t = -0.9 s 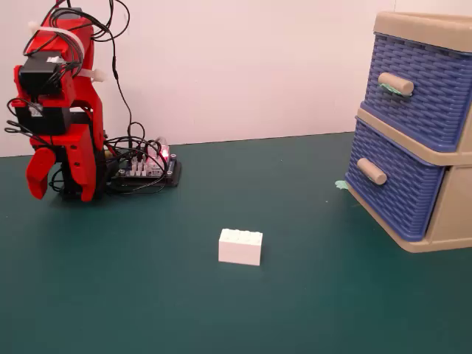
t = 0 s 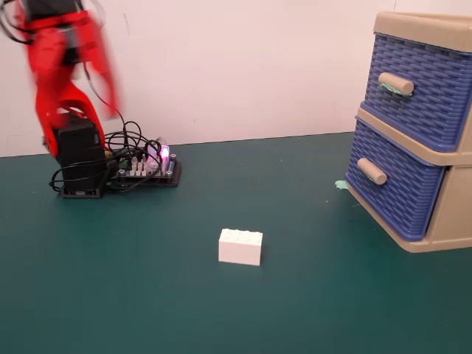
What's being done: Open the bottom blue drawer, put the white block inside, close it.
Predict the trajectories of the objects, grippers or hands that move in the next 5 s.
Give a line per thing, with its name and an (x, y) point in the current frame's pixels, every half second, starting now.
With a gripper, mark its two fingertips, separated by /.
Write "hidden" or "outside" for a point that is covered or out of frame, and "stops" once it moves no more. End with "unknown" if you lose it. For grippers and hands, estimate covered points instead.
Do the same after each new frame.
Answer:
blue drawer with plain beige handle: (423, 175) (423, 175) (423, 175) (423, 175) (423, 175) (413, 176) (396, 177) (378, 178) stops
red robot gripper: (114, 116)/(57, 127) (257, 131)/(232, 168) (332, 158)/(315, 197) (367, 155)/(354, 195) (376, 160)/(367, 185) (347, 149)/(332, 169) (297, 125)/(270, 149) (247, 102)/(207, 128) (234, 156)/(201, 181) (235, 225)/(214, 249) (245, 246)/(232, 266)

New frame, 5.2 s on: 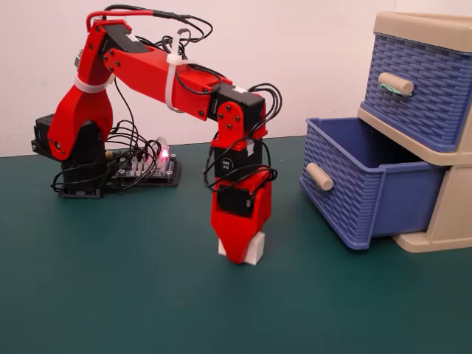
white block: (241, 245) (219, 192) (311, 78) (357, 131) hidden hidden hidden hidden hidden hidden hidden
blue drawer with plain beige handle: (375, 178) (375, 178) (375, 178) (375, 178) (375, 178) (381, 178) (411, 175) (428, 174) stops
red robot gripper: (245, 247)/(237, 263) (225, 192)/(212, 209) (325, 74)/(304, 98) (368, 83)/(344, 108) (355, 111)/(316, 136) (322, 152)/(279, 165) (361, 150)/(326, 172) (334, 135)/(297, 156) (147, 134)/(87, 141) (103, 151)/(43, 153) (95, 172)/(41, 172)

